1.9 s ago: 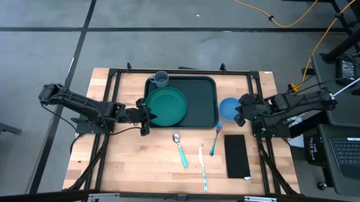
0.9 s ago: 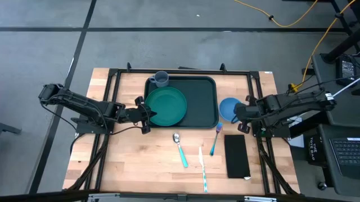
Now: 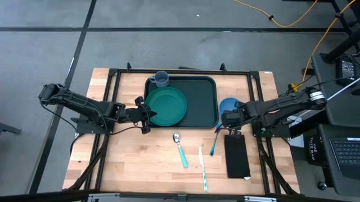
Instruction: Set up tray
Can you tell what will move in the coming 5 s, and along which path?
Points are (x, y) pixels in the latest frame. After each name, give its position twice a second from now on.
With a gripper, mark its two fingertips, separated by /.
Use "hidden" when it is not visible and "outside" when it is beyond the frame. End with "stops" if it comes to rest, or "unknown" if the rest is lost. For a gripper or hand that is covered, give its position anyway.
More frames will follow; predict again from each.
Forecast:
blue bowl: (230, 109) (230, 109) (231, 109) (232, 109) (229, 109) (224, 107) (217, 111) (209, 116) (202, 121) (199, 119) (195, 117)
robot's left gripper: (157, 114)/(157, 114) (157, 114)/(157, 114) (157, 114)/(157, 114) (157, 114)/(157, 114) (157, 114)/(157, 114) (160, 116)/(160, 116) (166, 116)/(166, 116) (173, 114)/(173, 114) (175, 115)/(175, 115) (179, 114)/(180, 116) (180, 109)/(181, 114)
robot's right gripper: (231, 124)/(232, 119) (231, 123)/(232, 119) (231, 124)/(232, 120) (230, 123)/(230, 122) (230, 122)/(230, 121) (225, 122)/(225, 122) (217, 125)/(217, 125) (210, 135)/(210, 135) (208, 135)/(208, 134) (206, 133)/(206, 133) (201, 130)/(201, 130)

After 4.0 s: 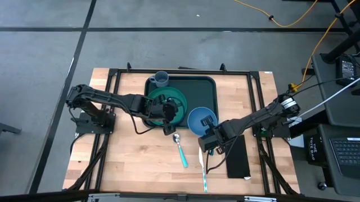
blue bowl: (202, 121) (199, 119) (195, 117) (192, 116) (192, 116) (192, 116) (192, 116) (192, 117) (191, 117) (189, 117) (185, 118)
robot's left gripper: (175, 115)/(175, 115) (179, 114)/(180, 116) (180, 109)/(181, 114) (181, 109)/(183, 114) (182, 108)/(183, 113) (182, 104)/(184, 109) (180, 105)/(182, 110) (180, 107)/(182, 112) (181, 106)/(181, 106) stops
robot's right gripper: (208, 135)/(208, 134) (206, 133)/(206, 133) (201, 130)/(201, 130) (200, 128)/(200, 127) (200, 128)/(200, 127) (200, 128)/(200, 127) (200, 128)/(199, 128) (199, 128)/(199, 128) stops

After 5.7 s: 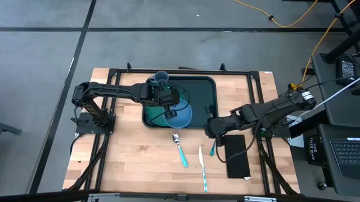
blue bowl: (178, 114) (173, 109) (170, 106) (168, 103) stops
robot's left gripper: (173, 99)/(173, 99) (167, 94)/(167, 94) (163, 94)/(163, 94) (162, 90)/(162, 90) (160, 93)/(160, 93) (159, 93)/(159, 94) (157, 93)/(158, 95) (156, 89)/(158, 91) (158, 97)/(159, 98) (165, 123)/(165, 123) (166, 133)/(166, 133)
robot's right gripper: (203, 127)/(203, 127) (206, 125)/(206, 125) (208, 126)/(208, 126) (208, 126)/(208, 126) (208, 126)/(208, 126) (208, 126)/(208, 126) (208, 126)/(208, 126) (208, 126)/(208, 126) (207, 126)/(207, 125) (213, 137)/(213, 136) (216, 143)/(216, 143)

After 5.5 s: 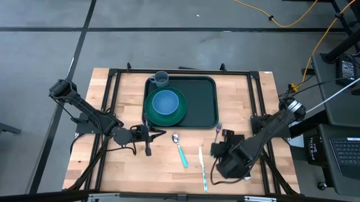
robot's right gripper: (217, 149)/(217, 149) (216, 163)/(216, 163) (226, 177)/(226, 177) (228, 182)/(228, 181) (226, 183)/(230, 178) (226, 183)/(232, 176) (226, 180)/(232, 174) (227, 178)/(233, 171) (229, 177)/(235, 171) (231, 176)/(236, 171) (233, 174)/(234, 173)

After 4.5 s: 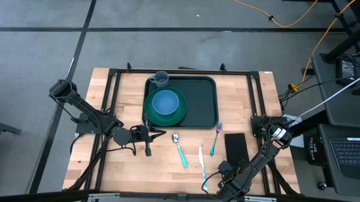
black napkin: (237, 154) (237, 154) (237, 154) (236, 154) (227, 155) (215, 159) (207, 154) (207, 139) (216, 121) (212, 103) (202, 94)
robot's right gripper: (231, 176)/(236, 171) (233, 174)/(234, 173) (234, 174)/(234, 174) (236, 169)/(237, 169) (233, 171)/(234, 170) (220, 171)/(220, 170) (215, 157)/(215, 156) (211, 142)/(211, 142) (223, 118)/(224, 118) (222, 99)/(222, 98) (213, 83)/(213, 83)

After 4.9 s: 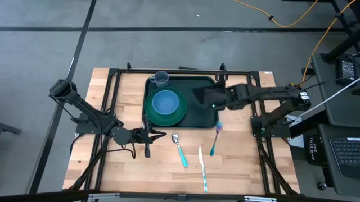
black napkin: (202, 95) (202, 90) (198, 85) (195, 84) (194, 83) (195, 84) (196, 88) (197, 91) (197, 94) (197, 98) (197, 99)
robot's left gripper: (167, 134)/(167, 134) (166, 131)/(166, 132) (168, 124)/(168, 124) stops
robot's right gripper: (213, 86)/(213, 85) (211, 78)/(211, 77) (207, 72)/(207, 72) (209, 65)/(208, 64) (209, 64)/(209, 63) (209, 66)/(209, 66) (207, 72)/(206, 72) (205, 81)/(204, 81) (205, 92)/(205, 92) (207, 99)/(207, 98) (202, 108)/(202, 108)

